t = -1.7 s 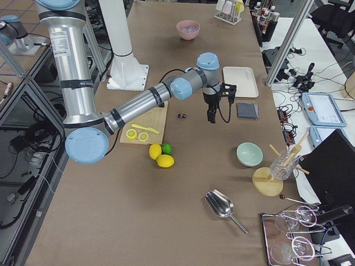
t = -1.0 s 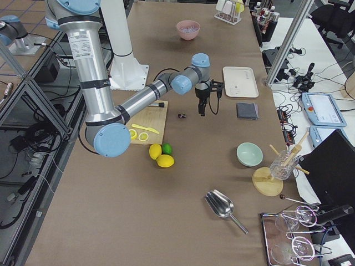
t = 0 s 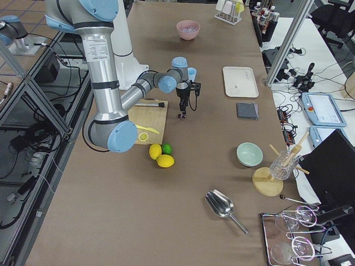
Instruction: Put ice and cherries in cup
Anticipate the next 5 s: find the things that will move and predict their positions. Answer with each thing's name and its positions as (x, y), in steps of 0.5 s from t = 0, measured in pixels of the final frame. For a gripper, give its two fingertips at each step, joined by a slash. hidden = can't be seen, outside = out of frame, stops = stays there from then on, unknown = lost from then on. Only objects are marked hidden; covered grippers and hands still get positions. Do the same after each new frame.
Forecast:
dark red cherries: (182, 116) (182, 116) (182, 116) (182, 116) (183, 114) (188, 98) (191, 86) hidden hidden hidden hidden
robot's right gripper: (187, 106)/(185, 115) (183, 112)/(182, 118) (182, 113)/(181, 117) (182, 113)/(182, 116) (184, 113)/(184, 113) (189, 101)/(189, 101) (191, 78)/(191, 78) (189, 65)/(189, 66) (189, 63)/(189, 64) (189, 58)/(189, 66) (190, 61)/(190, 70)

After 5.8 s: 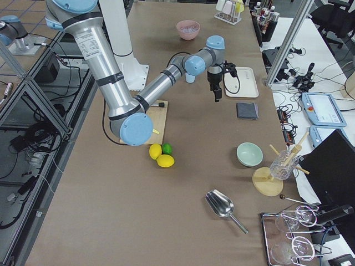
robot's right gripper: (212, 92)/(217, 102) (213, 127)/(220, 141) (196, 160)/(201, 178) (194, 162)/(198, 180) (192, 161)/(195, 179) (191, 161)/(193, 180) (184, 174)/(184, 194) stops

